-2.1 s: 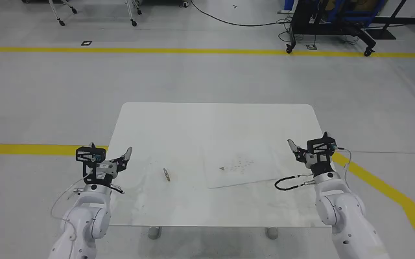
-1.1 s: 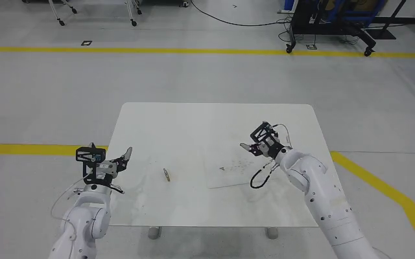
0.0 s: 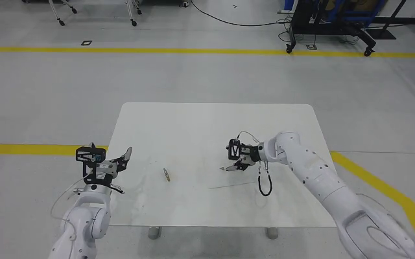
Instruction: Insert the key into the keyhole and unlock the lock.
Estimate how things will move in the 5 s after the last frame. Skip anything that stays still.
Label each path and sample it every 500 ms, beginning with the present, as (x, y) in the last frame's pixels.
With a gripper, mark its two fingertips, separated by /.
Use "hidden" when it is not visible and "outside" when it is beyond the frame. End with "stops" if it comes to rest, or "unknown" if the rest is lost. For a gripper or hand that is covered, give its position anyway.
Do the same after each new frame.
small silver key: (222, 168) (222, 168) (221, 166) (220, 161) (220, 160) (220, 160) (220, 159) (219, 159) (222, 156) (226, 154) (228, 145)
robot's left gripper: (93, 145)/(135, 149) (93, 145)/(135, 149) (93, 145)/(135, 149) (93, 145)/(135, 149) (94, 139)/(137, 145) (169, 121)/(198, 145) (188, 128)/(212, 152) (192, 132)/(213, 157) (186, 122)/(212, 145) (157, 116)/(191, 133) (157, 116)/(190, 133)
robot's right gripper: (228, 173)/(229, 148) (223, 174)/(222, 164) (222, 168)/(222, 167) (220, 163)/(220, 163) (221, 161)/(221, 161) (221, 161)/(221, 161) (220, 161)/(220, 161) (219, 160)/(219, 160) (221, 156)/(221, 155) (227, 154)/(227, 154) (229, 145)/(229, 145)

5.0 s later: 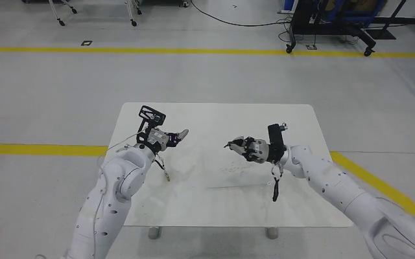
small silver key: (228, 145) (231, 141) (211, 150) (206, 142) (206, 139) (204, 137) (203, 134) (200, 140) (208, 166) (210, 171) (210, 174)
robot's left gripper: (157, 116)/(190, 133) (166, 118)/(197, 135) (196, 134)/(189, 135) (203, 139)/(201, 143) (203, 143)/(203, 143) (200, 139)/(200, 139) (199, 138)/(199, 138) (195, 143)/(196, 143) (206, 170)/(206, 170) (206, 174)/(207, 174) (206, 177)/(207, 177)
robot's right gripper: (229, 145)/(229, 145) (233, 141)/(233, 141) (209, 152)/(209, 151) (207, 142)/(207, 142) (208, 139)/(208, 139) (208, 145)/(207, 135) (213, 152)/(210, 133) (215, 163)/(218, 143) (215, 169)/(214, 161) (213, 174)/(213, 169) (211, 174)/(211, 173)

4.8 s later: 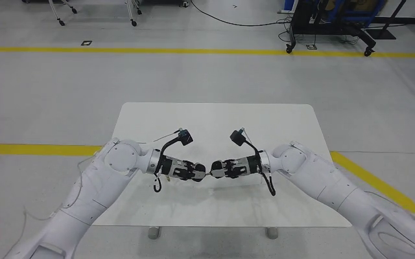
small silver key: (210, 174) (210, 174) (226, 158) (233, 152) stops
brass padlock: (167, 175) (167, 175) (167, 175) (167, 175) (167, 175) (167, 175) (167, 175) (167, 175) (167, 176) (170, 173) (174, 169)
robot's left gripper: (206, 176)/(207, 176) (206, 175)/(206, 176) (197, 158)/(201, 172) (176, 148)/(190, 172) (172, 144)/(188, 170) (163, 157)/(168, 197) (166, 162)/(165, 184) (169, 171)/(168, 178) (167, 174)/(166, 179) (166, 178)/(166, 179) (164, 176)/(164, 177)
robot's right gripper: (211, 175)/(211, 171) (211, 174)/(211, 174) (225, 160)/(224, 160) (236, 152)/(236, 152) stops

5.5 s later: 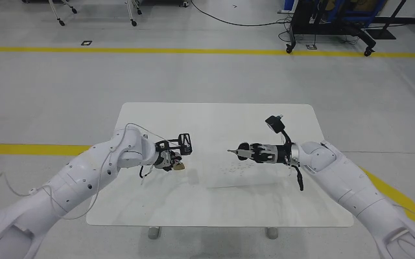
small silver key: (233, 152) (226, 151) (218, 144) (215, 142) (211, 142) (208, 143) (209, 138) (210, 134) (216, 133) (220, 140) (227, 156)
brass padlock: (178, 164) (190, 164) (203, 159) (208, 157) (207, 149) (205, 139) (204, 142) (204, 144) (207, 139) (208, 134) (215, 143)
robot's left gripper: (179, 163)/(179, 163) (191, 161)/(191, 162) (210, 152)/(210, 152) (210, 153)/(210, 153) (211, 146)/(211, 146) (206, 133)/(206, 133) (211, 141)/(211, 141) (209, 137)/(209, 137) (213, 133)/(213, 133) (213, 127)/(213, 127) (219, 143)/(219, 142)
robot's right gripper: (236, 152)/(236, 152) (230, 152)/(229, 152) (218, 143)/(218, 143) (218, 143)/(218, 143) (217, 141)/(217, 141) (212, 143)/(211, 143) (217, 129)/(217, 129) (214, 135)/(214, 135) (218, 135)/(218, 135) (227, 137)/(227, 137) (228, 156)/(228, 156)

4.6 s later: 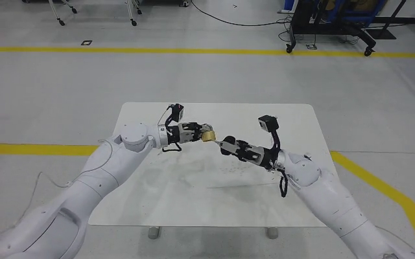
small silver key: (217, 142) (229, 160) (231, 164) (234, 165) (236, 166) (236, 166) (235, 166) stops
brass padlock: (208, 134) (217, 145) (217, 144) (222, 151) (226, 156) (226, 158) (226, 159) (225, 157) (226, 153) (227, 155) (227, 157)
robot's left gripper: (213, 128)/(213, 128) (222, 143)/(222, 143) (219, 142)/(219, 142) (227, 152)/(227, 152) stops
robot's right gripper: (221, 143)/(221, 143) (232, 161)/(232, 161) (233, 165)/(233, 165) (237, 164)/(237, 164) (240, 168)/(240, 168) (238, 166)/(239, 166) (237, 167)/(237, 167) (235, 167)/(236, 167) (239, 166)/(239, 166) (237, 168)/(237, 168) (235, 168)/(235, 168)

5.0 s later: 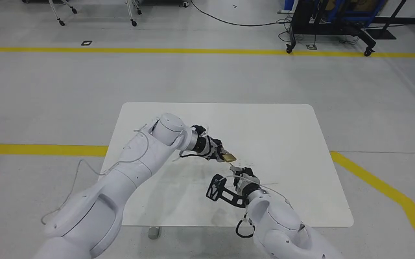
small silver key: (232, 166) (233, 164) (235, 164) (233, 163) (243, 168) (245, 161) (240, 161) (232, 171) (228, 181) (227, 185) (229, 186)
brass padlock: (227, 157) (228, 157) (228, 158) (229, 155) (231, 157) (231, 164) (226, 172) (223, 175) (220, 173) (222, 169) (224, 165)
robot's left gripper: (229, 154)/(229, 154) (229, 155)/(229, 155) (228, 156)/(228, 156) (230, 156)/(230, 156) (230, 156)/(230, 155) (233, 166)/(233, 166) (225, 175)/(225, 175) (223, 177)/(223, 177) (224, 170)/(225, 170) (230, 163)/(230, 163) (232, 165)/(233, 165)
robot's right gripper: (235, 168)/(235, 168) (236, 167)/(237, 167) (234, 167)/(235, 166) (229, 165)/(230, 164) (251, 167)/(251, 167) (247, 160)/(247, 160) (240, 160)/(240, 160) (230, 173)/(230, 172) (228, 183)/(228, 183) (226, 185)/(226, 185) (225, 189)/(225, 189)

